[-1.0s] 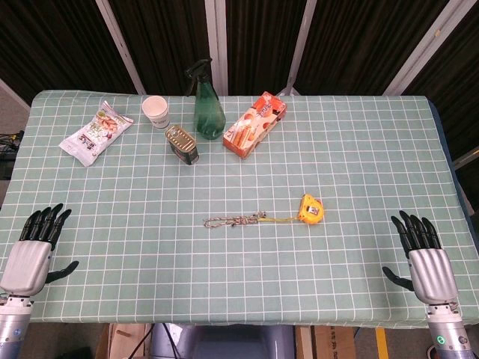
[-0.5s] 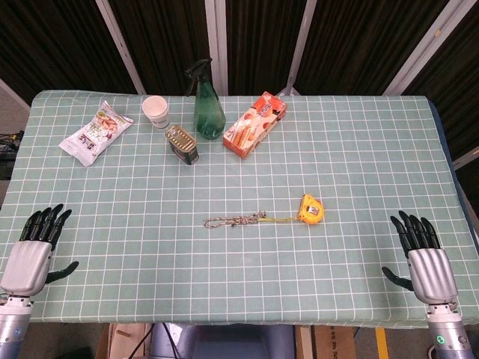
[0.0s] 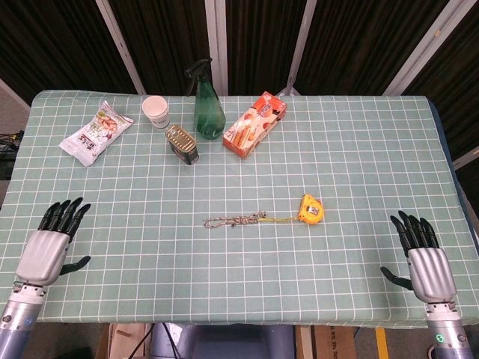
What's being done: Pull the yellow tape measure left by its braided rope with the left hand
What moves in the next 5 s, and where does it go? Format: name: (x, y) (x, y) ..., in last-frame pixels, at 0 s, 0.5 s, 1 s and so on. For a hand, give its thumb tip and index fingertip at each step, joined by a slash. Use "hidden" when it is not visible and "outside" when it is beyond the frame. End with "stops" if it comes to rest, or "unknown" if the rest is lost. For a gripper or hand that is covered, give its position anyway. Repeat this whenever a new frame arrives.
yellow tape measure: (311, 210) (311, 210) (311, 210) (311, 210) (311, 210) (311, 210) (311, 210) (311, 210) (289, 212) (223, 214) (157, 215)
braided rope: (235, 220) (235, 220) (235, 220) (235, 220) (235, 220) (235, 220) (235, 221) (234, 221) (211, 209) (142, 205) (70, 201)
left robot hand: (90, 257)/(90, 204) (138, 237)/(148, 210) (180, 230)/(187, 216) (199, 227)/(204, 218) (207, 227)/(210, 221) (207, 228)/(210, 223) (205, 228)/(208, 224) (205, 225)/(207, 221) (179, 211)/(180, 207) (107, 203)/(108, 200) (32, 198)/(32, 194)

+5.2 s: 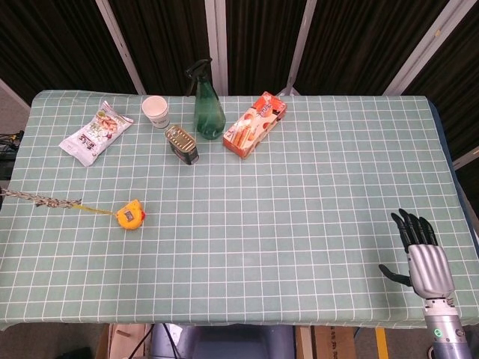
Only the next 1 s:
braided rope: (40, 200) (49, 216) (49, 216)
left robot hand: (1, 196)/(1, 191) (13, 216)/(0, 185) (72, 253)/(63, 197)

